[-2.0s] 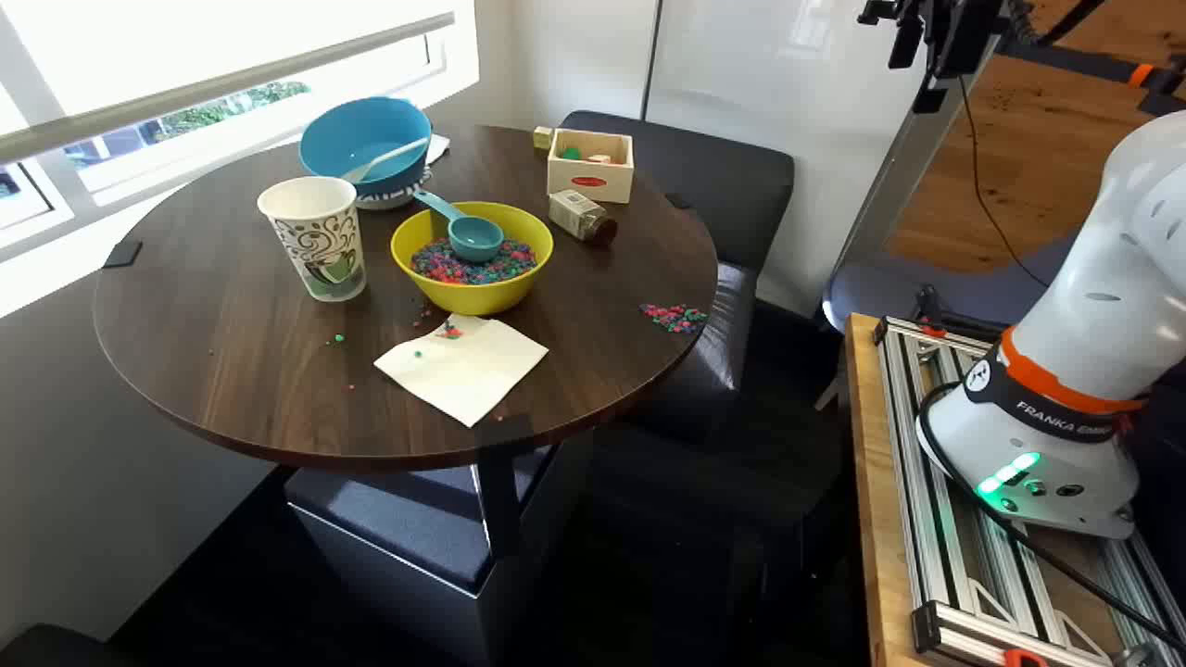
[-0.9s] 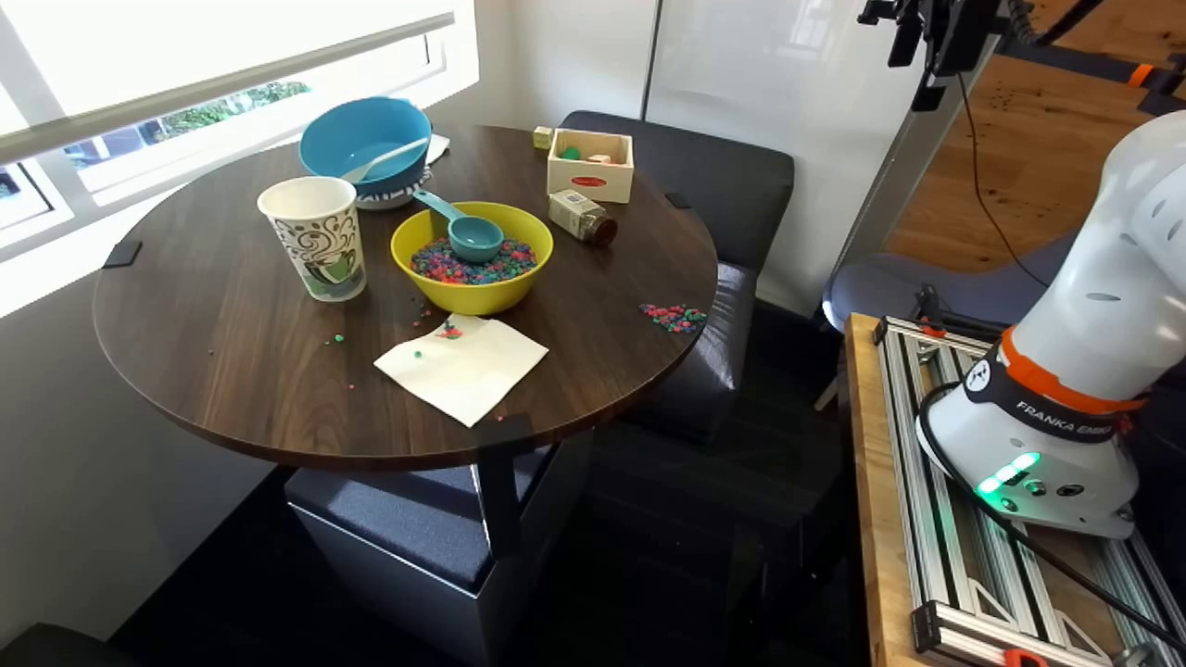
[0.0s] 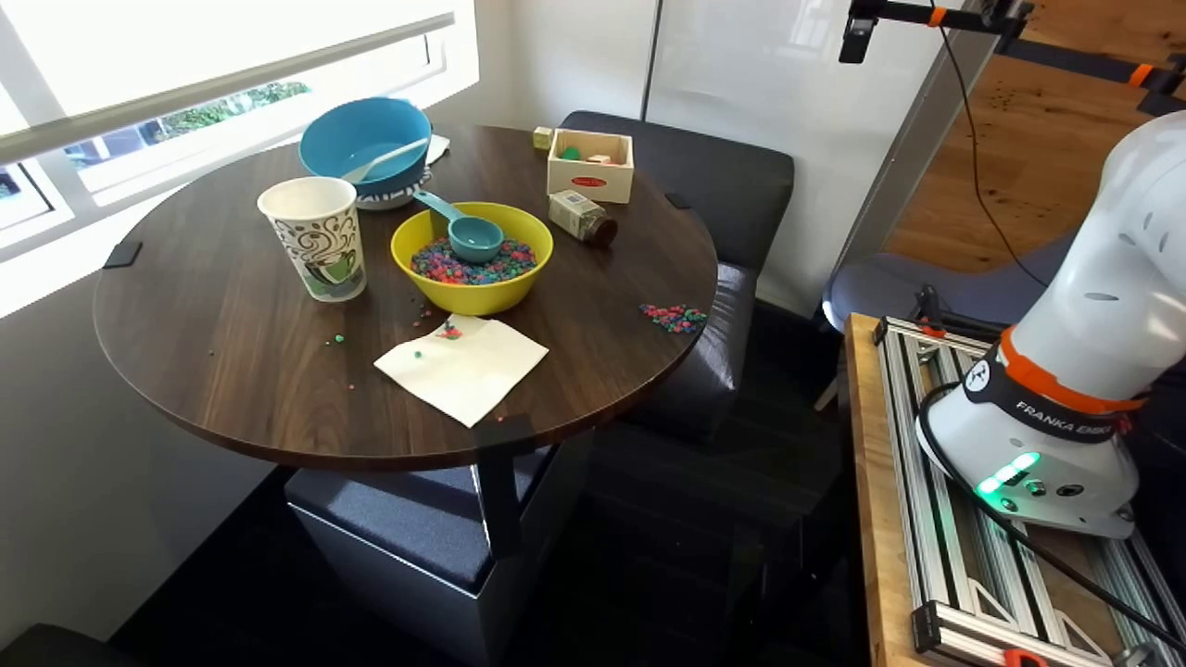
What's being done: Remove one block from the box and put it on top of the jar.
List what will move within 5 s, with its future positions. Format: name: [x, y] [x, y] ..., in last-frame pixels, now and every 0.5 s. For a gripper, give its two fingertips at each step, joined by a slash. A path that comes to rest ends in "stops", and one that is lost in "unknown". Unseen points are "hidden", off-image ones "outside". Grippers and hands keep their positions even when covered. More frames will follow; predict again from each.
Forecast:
gripper: [852, 39]/[850, 61] [836, 30]/[819, 48] [795, 18]/[751, 25] [792, 15]/[746, 21] [762, 20]/[715, 7] [731, 33]/[683, 11] [689, 39]/[634, 14] [662, 66]/[606, 42] [653, 94]/[597, 77] [628, 117]/[575, 108] [608, 132]/[569, 127]

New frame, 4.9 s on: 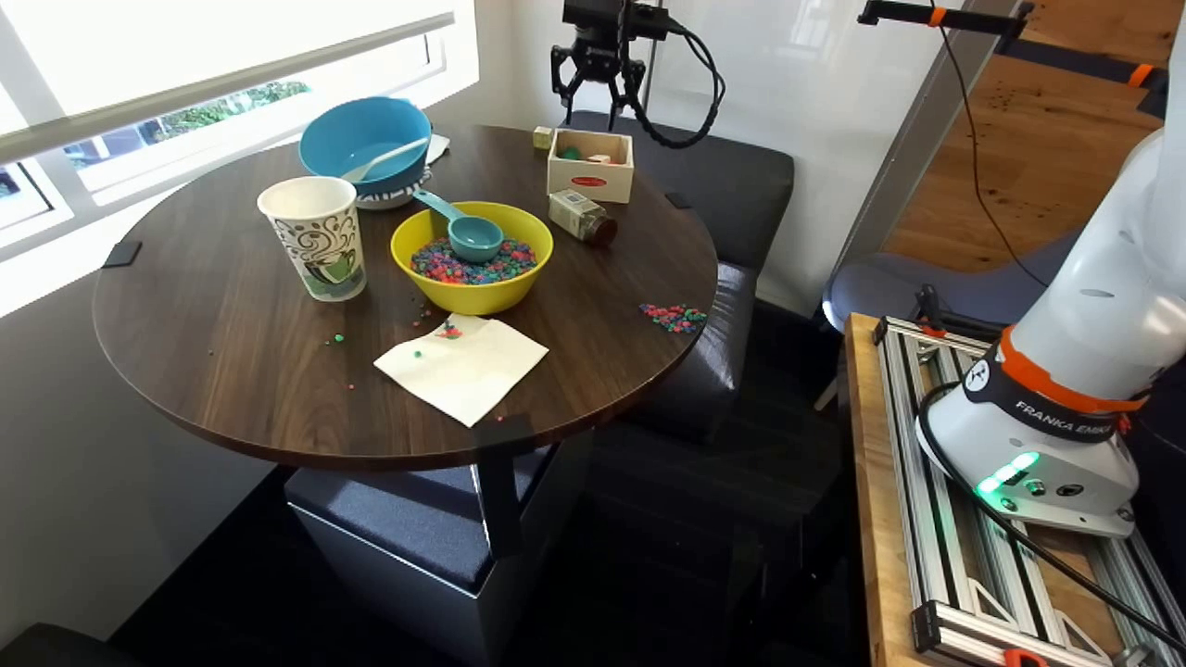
gripper: [609, 129]/[570, 124] [604, 149]/[568, 146] [595, 161]/[564, 158] [594, 166]/[563, 166] [586, 174]/[581, 174] [583, 134]/[577, 134] [604, 137]/[569, 134] [604, 152]/[555, 143] [600, 155]/[551, 149] [615, 163]/[577, 167] [625, 157]/[587, 167]

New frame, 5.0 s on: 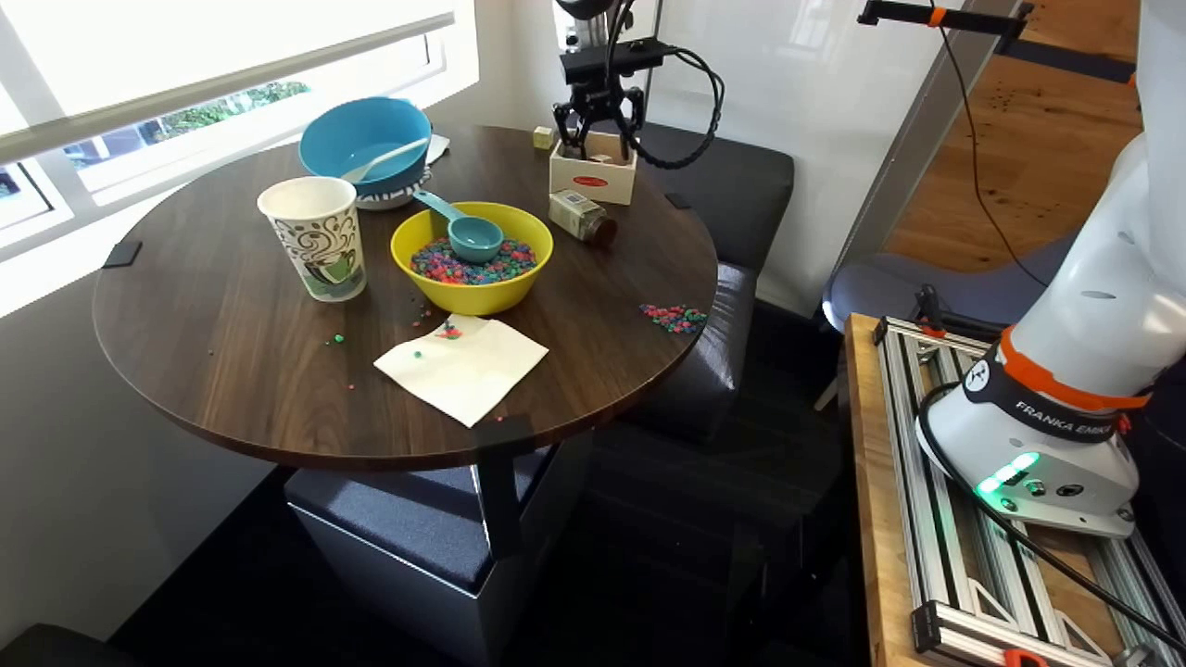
gripper: [625, 157]/[587, 167] [612, 169]/[602, 172] [602, 158]/[599, 158] [619, 137]/[596, 144] [632, 149]/[592, 165] [632, 154]/[591, 165] [621, 140]/[580, 149] [605, 146]/[563, 154] [618, 157]/[576, 166] [610, 179]/[587, 186] [592, 175]/[591, 175]

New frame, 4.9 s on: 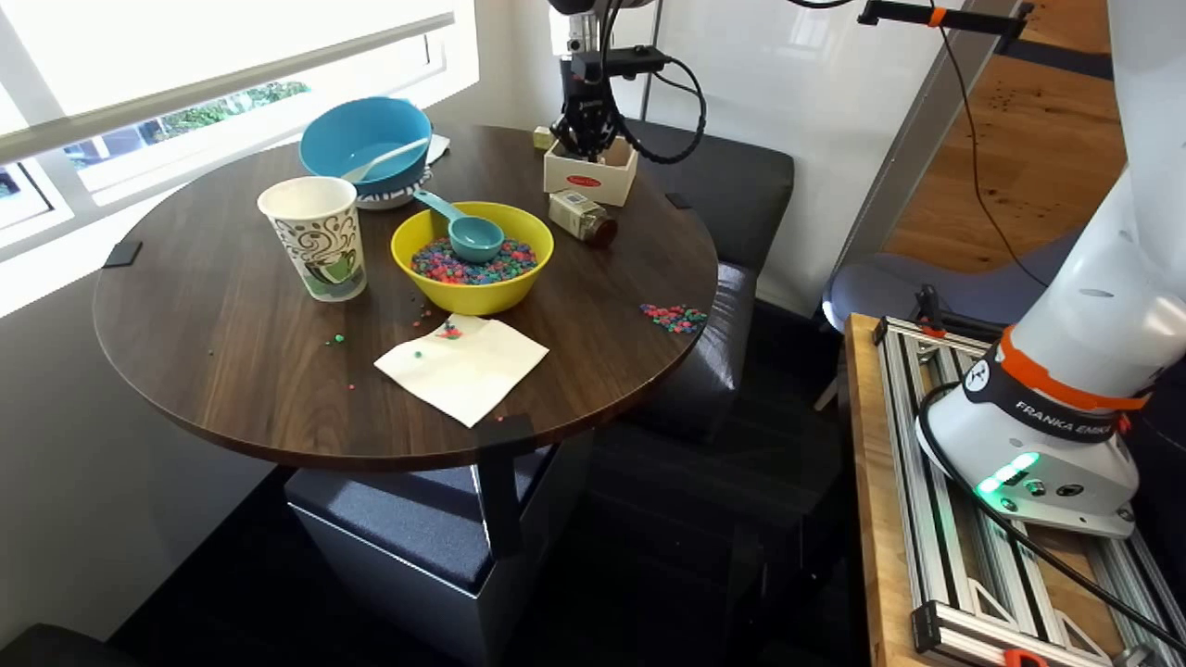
wooden block with red markings: [595, 161] [593, 160] [593, 159] [596, 161] [592, 157] [586, 153] [583, 149] [585, 145] [586, 141] [583, 166] [569, 186]
gripper: [594, 178]/[592, 178] [589, 159]/[586, 159] [590, 151]/[583, 152] [613, 139]/[580, 144] [628, 153]/[584, 161] [607, 166]/[577, 170] [587, 166]/[568, 168] [583, 146]/[565, 148] [601, 114]/[586, 116] [607, 178]/[595, 184] [588, 195]/[575, 202]

